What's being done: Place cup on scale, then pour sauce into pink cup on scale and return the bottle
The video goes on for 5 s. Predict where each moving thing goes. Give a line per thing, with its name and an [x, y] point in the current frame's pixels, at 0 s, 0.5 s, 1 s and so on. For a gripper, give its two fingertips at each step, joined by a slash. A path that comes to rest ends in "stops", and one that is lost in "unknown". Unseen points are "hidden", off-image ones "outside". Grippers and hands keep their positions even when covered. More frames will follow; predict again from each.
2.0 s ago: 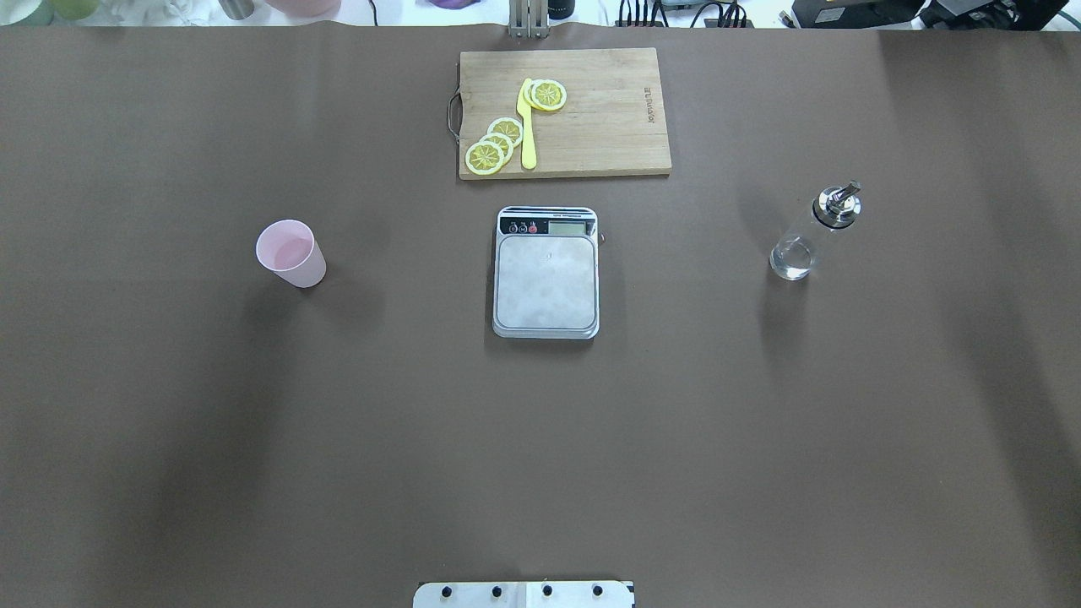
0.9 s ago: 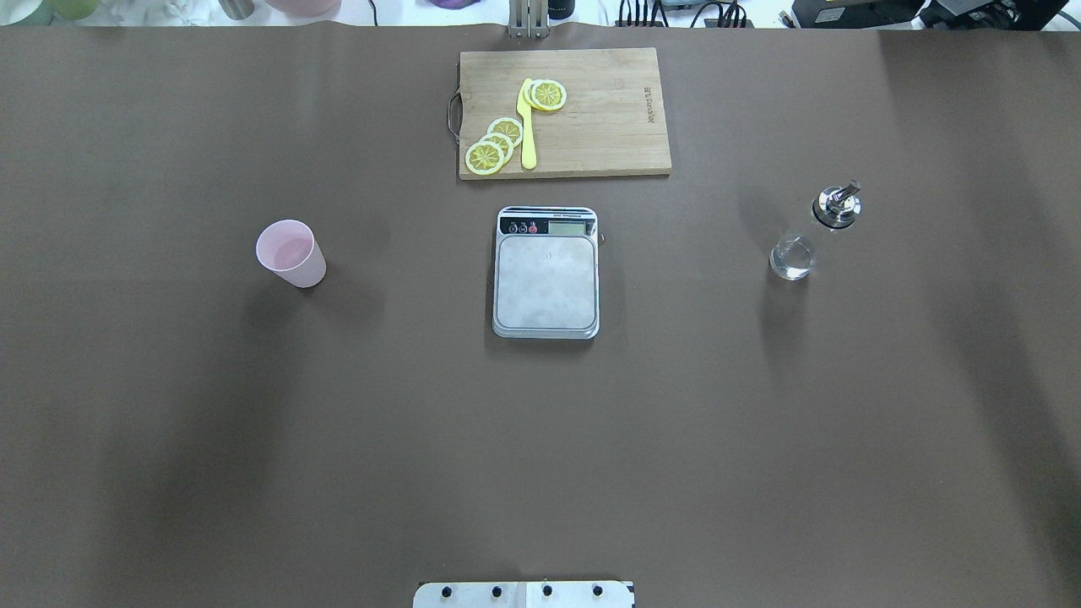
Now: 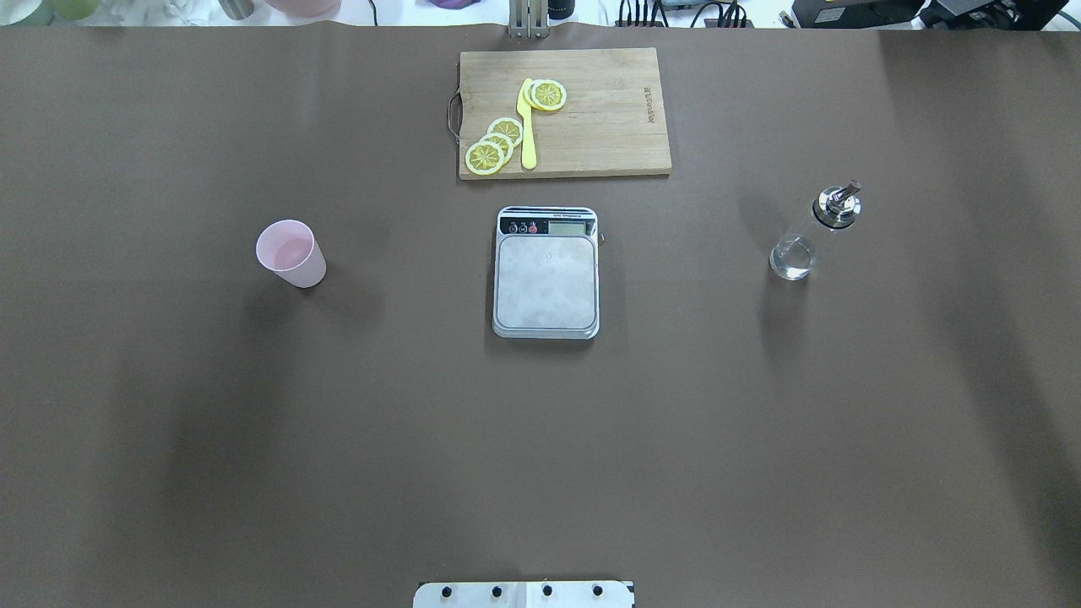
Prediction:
pink plastic cup: [290, 253] [290, 253] [290, 253] [290, 253] [290, 253] [293, 255] [308, 247] [359, 239] [448, 234] [509, 253] [541, 252]
robot's left gripper: outside outside [71, 208]/[126, 222] [202, 248]/[260, 249] [237, 253]/[287, 253] [257, 255]/[275, 255] [270, 252]/[271, 252] [324, 221]/[326, 221] [420, 231]/[421, 230] [482, 254]/[483, 253] [513, 248]/[515, 247]

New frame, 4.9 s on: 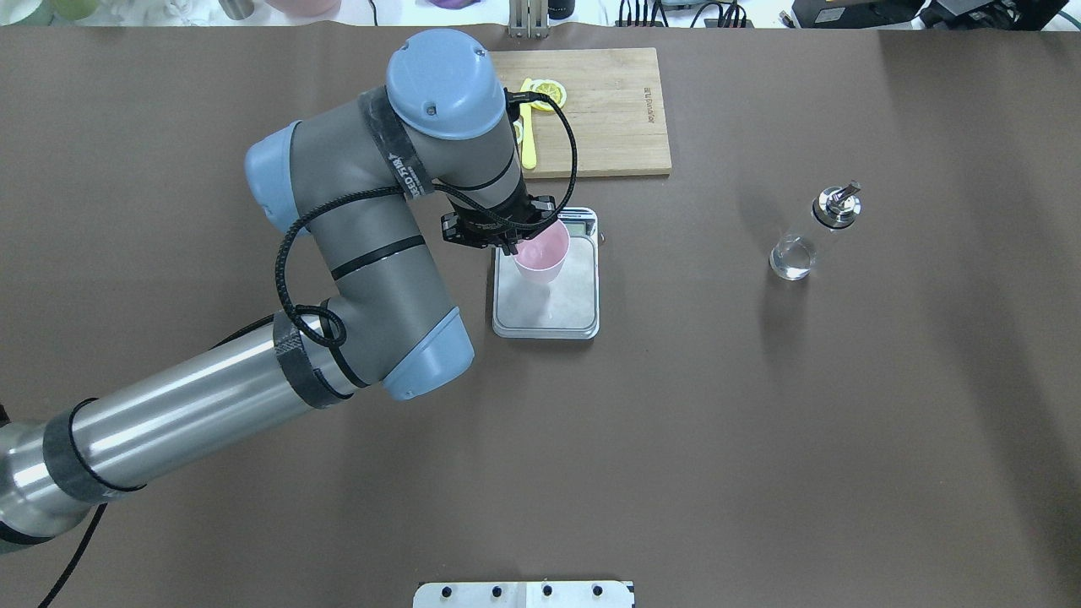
robot's left gripper: [510, 249]/[511, 249] [514, 249]/[515, 249] [515, 254]/[516, 253] [517, 256]/[518, 256] [520, 258]/[522, 258] [524, 261]/[526, 260] [504, 255]/[548, 253] [426, 217]/[496, 219] [210, 152]/[282, 176] outside outside
robot's right gripper: outside outside outside outside outside outside outside outside outside outside [1051, 289]/outside

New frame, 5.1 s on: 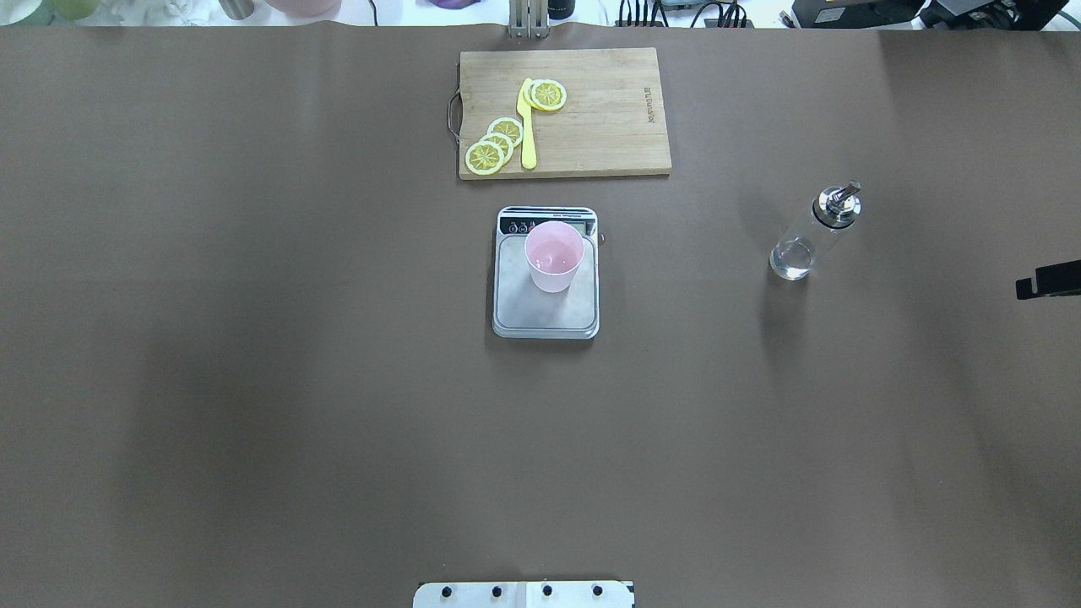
robot's right gripper: [1022, 292]/outside [943, 305]/[1012, 309] [888, 315]/[957, 318] [841, 317]/[909, 315] [785, 301]/[851, 302] [783, 297]/[847, 296] [778, 293]/[842, 289] [778, 276]/[842, 271] [773, 259]/[836, 256] [770, 251]/[832, 248] [774, 250]/[835, 247]

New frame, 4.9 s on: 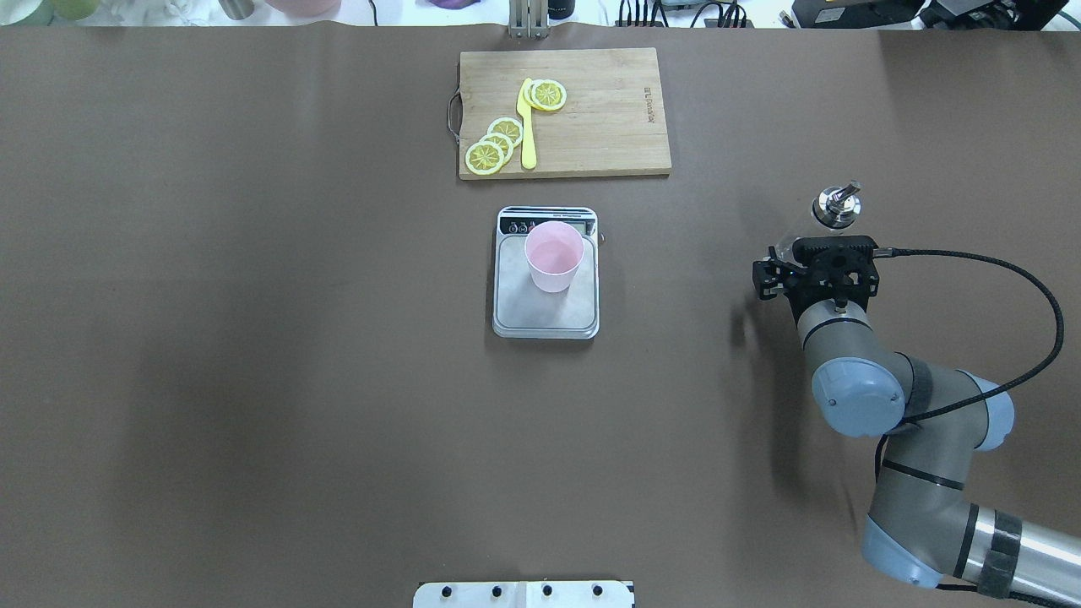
clear glass bottle with metal spout: [812, 235] [817, 233] [814, 229] [810, 226] [808, 218] [803, 212] [798, 206] [786, 197] [766, 186] [739, 188] [721, 192]
robot's right gripper: [773, 250]/[834, 247] [778, 249]/[838, 247] [783, 248]/[829, 246] [780, 245]/[825, 243] [772, 236]/[817, 234] [768, 229]/[814, 226] [771, 223]/[818, 217] [766, 211]/[813, 199] [756, 208]/[802, 194] [727, 206]/[769, 185] [722, 213]/[762, 190]

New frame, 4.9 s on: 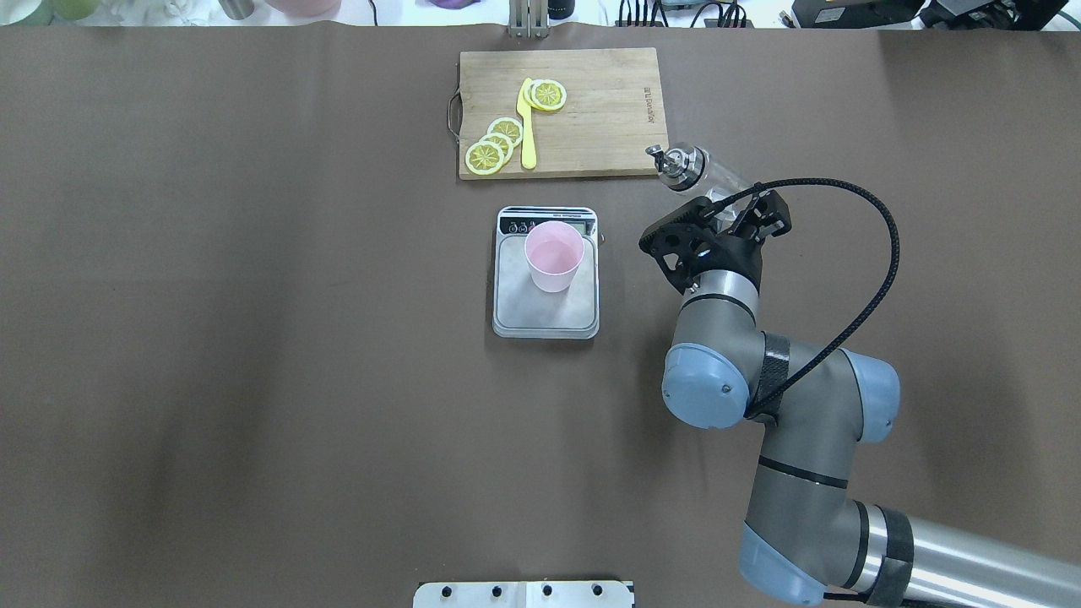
clear glass bottle with metal spout: [721, 189] [719, 202] [715, 212] [704, 207] [693, 202] [678, 198] [672, 190] [675, 176] [675, 167] [673, 161] [672, 155]
robot's right gripper: [720, 211]/[760, 188] [732, 222]/[769, 197] [739, 232]/[769, 206] [735, 225]/[762, 197] [727, 214]/[749, 186] [711, 205]/[727, 177] [711, 197]/[726, 169] [717, 179]/[732, 152] [718, 167]/[731, 139] [718, 163]/[729, 136] [716, 153]/[726, 126]

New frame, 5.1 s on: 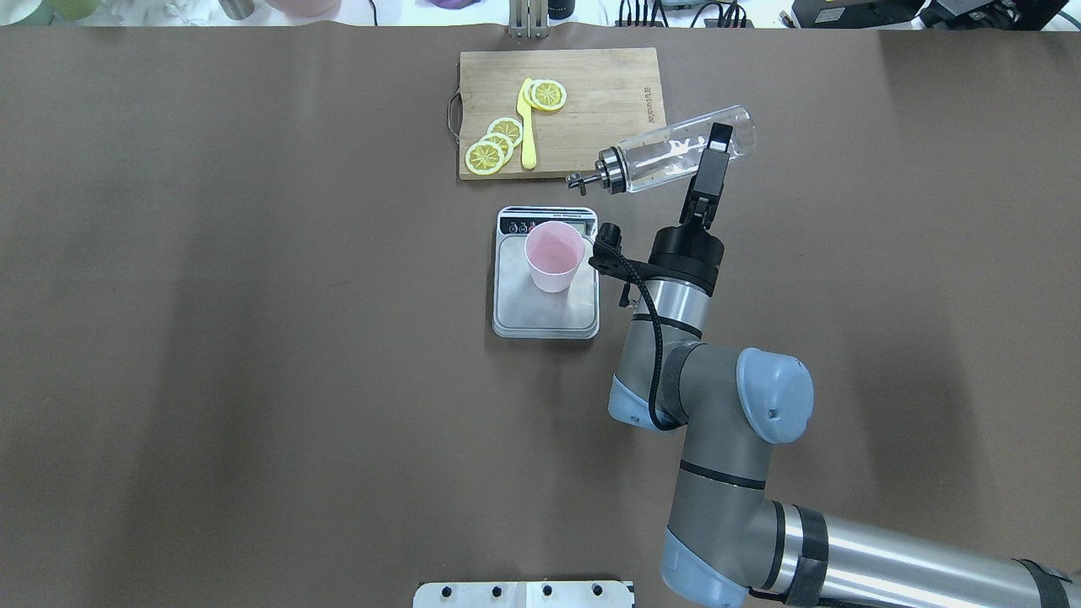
clear glass bottle with metal spout: [671, 152] [675, 142] [686, 132] [687, 132] [689, 132] [693, 133] [694, 131] [699, 130] [705, 134] [710, 149] [721, 172]
robot's right gripper: [716, 149]/[725, 123] [720, 137]/[729, 111] [732, 125]/[741, 100] [737, 123]/[745, 98] [736, 123]/[744, 98] [737, 125]/[746, 100] [737, 123]/[747, 98] [744, 119]/[758, 93] [750, 124]/[769, 95] [746, 151]/[772, 120] [747, 185]/[786, 155]

